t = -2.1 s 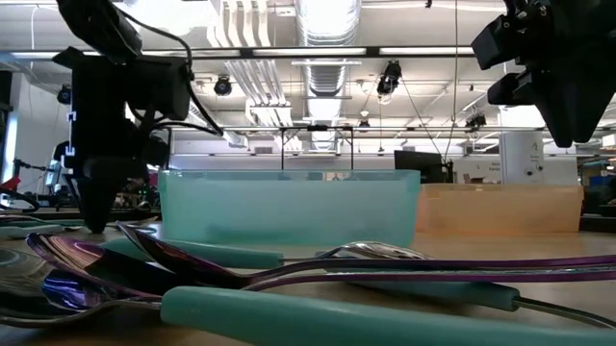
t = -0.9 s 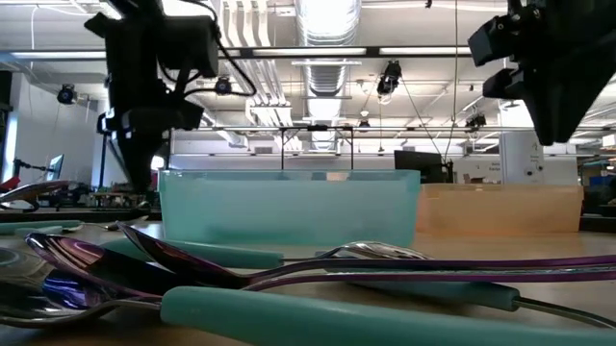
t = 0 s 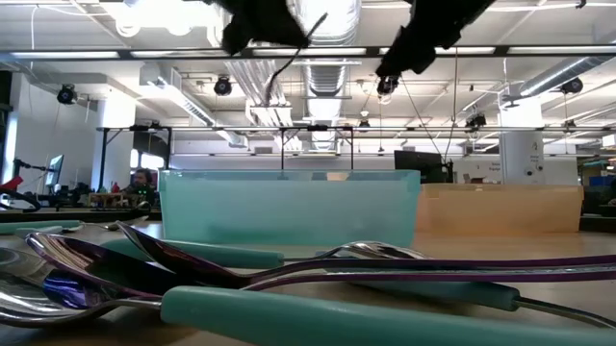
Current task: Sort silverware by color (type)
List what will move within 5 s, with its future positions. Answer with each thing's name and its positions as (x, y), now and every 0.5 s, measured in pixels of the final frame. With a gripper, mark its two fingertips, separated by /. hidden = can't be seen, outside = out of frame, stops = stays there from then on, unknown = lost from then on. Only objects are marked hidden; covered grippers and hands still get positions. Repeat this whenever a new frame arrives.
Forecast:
small iridescent purple spoon: (292, 60) (324, 47) (342, 46) (368, 63) (397, 85) (422, 111) (444, 145) (456, 165) (455, 165) (464, 181) (480, 210)
robot's left gripper: (308, 44)/(308, 43) (333, 6)/(333, 5) outside outside (338, 30)/(343, 21) (329, 55)/(335, 47) (298, 99)/(304, 93) (287, 106)/(293, 102) (282, 115)/(287, 111) (281, 115)/(287, 111) (261, 131)/(267, 128)
robot's right gripper: (384, 65)/(380, 75) (344, 19)/(342, 31) (331, 30)/(331, 42) (331, 40)/(331, 41) (352, 53)/(352, 54) (435, 134)/(435, 134) (461, 172)/(461, 172) (463, 179)/(463, 178) (463, 179)/(463, 178) (465, 181)/(465, 180) (466, 184)/(467, 181)

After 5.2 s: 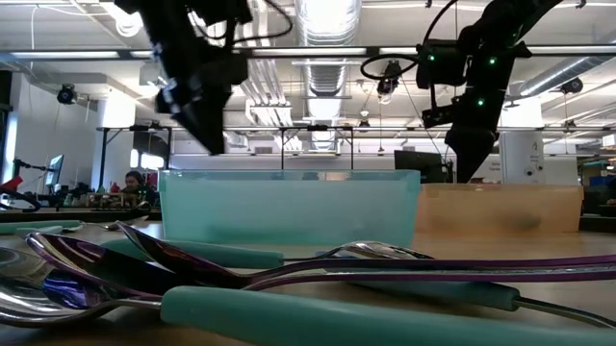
teal-handled spoon: (69, 226) (69, 226) (69, 225) (73, 220) (90, 207) (139, 173) (237, 107) (321, 56) (332, 50) (338, 52) (342, 63)
robot's left gripper: (215, 154)/(222, 153) (92, 170)/(96, 174) (1, 206)/(2, 213) (4, 231)/(8, 238) (15, 226)/(18, 228) (163, 168)/(166, 168) (286, 100)/(289, 97) (321, 60)/(324, 57) (332, 54)/(335, 51) (338, 51)/(341, 48) (329, 59)/(339, 50)
robot's right gripper: (465, 184)/(467, 181) (457, 176)/(459, 174) (457, 176)/(459, 174) (457, 176)/(459, 174) (456, 176)/(458, 174) (447, 170)/(448, 171) (363, 100)/(364, 106) (342, 50)/(341, 63) (336, 29)/(335, 42) (333, 26)/(332, 33) (333, 28)/(333, 30)

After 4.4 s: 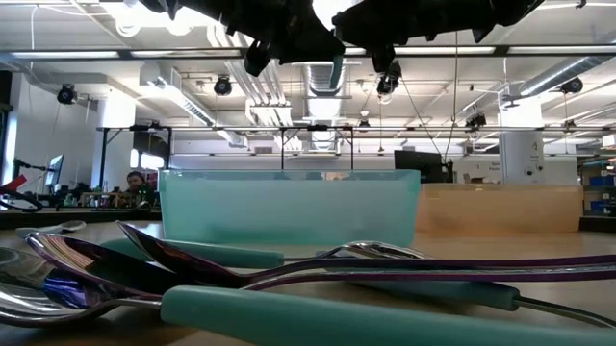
teal-handled spoon: (338, 50) (341, 61) (344, 72) (346, 99) (344, 149) (343, 199) (342, 234) stops
gray-handled spoon: (50, 230) (50, 230) (50, 230) (50, 230) (50, 230) (50, 230) (50, 230) (50, 230) (50, 230) (54, 230) (92, 201)
robot's left gripper: (338, 53)/(341, 50) (336, 52)/(341, 47) (291, 85)/(304, 75) (252, 82)/(261, 74) (241, 61)/(248, 47) (147, 115)/(155, 102) (64, 170)/(80, 171) (38, 205)/(56, 211) (48, 225)/(67, 227) (32, 233)/(52, 237) (37, 244)/(42, 245)
robot's right gripper: (333, 25)/(332, 35) (332, 26)/(332, 29) (342, 60)/(342, 63) (338, 97)/(338, 99) (340, 144)/(340, 146) (348, 150)/(348, 158) (366, 124)/(365, 133) (387, 111)/(384, 121) (392, 118)/(389, 126) (394, 120)/(391, 128) (396, 124)/(393, 131)

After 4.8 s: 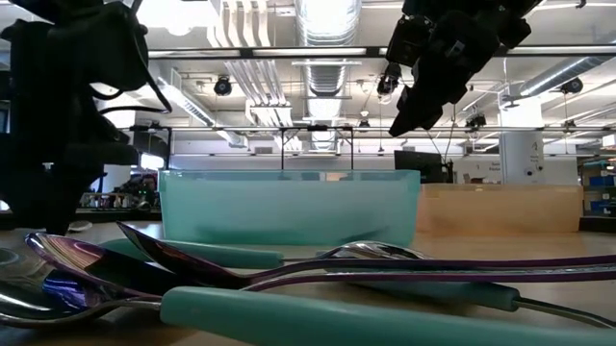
gray-handled spoon: (56, 230) (147, 158) (238, 87) (329, 15) (350, 25) (353, 23) (354, 21) (356, 21) (360, 12) (403, 21) hidden
robot's left gripper: (27, 246)/(46, 248) (70, 219)/(73, 219) (238, 102)/(240, 100) (334, 13)/(336, 10) (354, 29)/(357, 25) (356, 22)/(358, 18) (358, 16)/(361, 11) (359, 19)/(361, 15) (362, 6)/(364, 2) (353, 30)/(364, 12) (308, 104)/(319, 86)
robot's right gripper: (396, 123)/(393, 130) (402, 129)/(400, 135) (375, 104)/(374, 111) (358, 29)/(350, 49) (357, 22)/(349, 41) (358, 16)/(350, 36) (362, 1)/(353, 21) outside/(349, 7) outside (368, 5)/(367, 9) (528, 5)/(525, 12)

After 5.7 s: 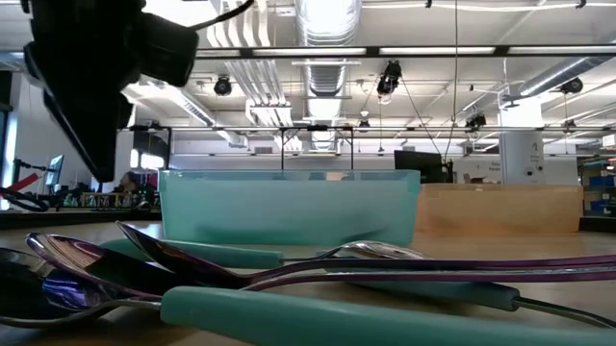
iridescent purple spoon: (308, 277) (308, 277) (308, 277) (308, 277) (308, 277) (308, 277) (308, 277) (308, 277) (308, 279) (308, 282) (298, 287)
teal-handled spoon: (284, 313) (284, 313) (284, 313) (284, 313) (284, 313) (284, 313) (284, 313) (284, 313) (282, 314) (280, 315) (269, 319)
robot's left gripper: (106, 181)/(107, 170) (35, 182)/(36, 175) outside (67, 107)/(51, 61) (176, 87)/(171, 44) (192, 152)/(169, 123) (242, 175)/(210, 164) (286, 243)/(261, 256) (288, 251)/(277, 257) (309, 291)/(301, 300) (308, 316)/(307, 318)

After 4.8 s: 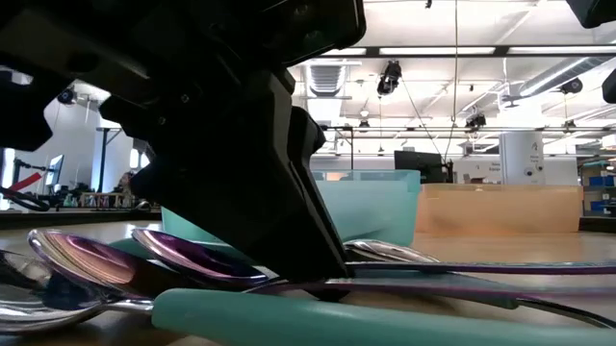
iridescent purple spoon: (366, 265) (338, 217) (314, 91) (294, 13) (284, 2) (287, 2) (291, 2) (294, 3) (362, 60) (430, 117) (471, 152)
iridescent purple spoon: (308, 284) (295, 289) stops
robot's left gripper: (324, 307)/(320, 312) (278, 273)/(277, 273) (319, 98)/(319, 98) outside outside outside outside outside outside outside outside
robot's right gripper: outside outside (596, 43)/(573, 68) outside outside outside outside outside (355, 7)/(355, 7) (431, 79)/(431, 79) (460, 140)/(460, 140)

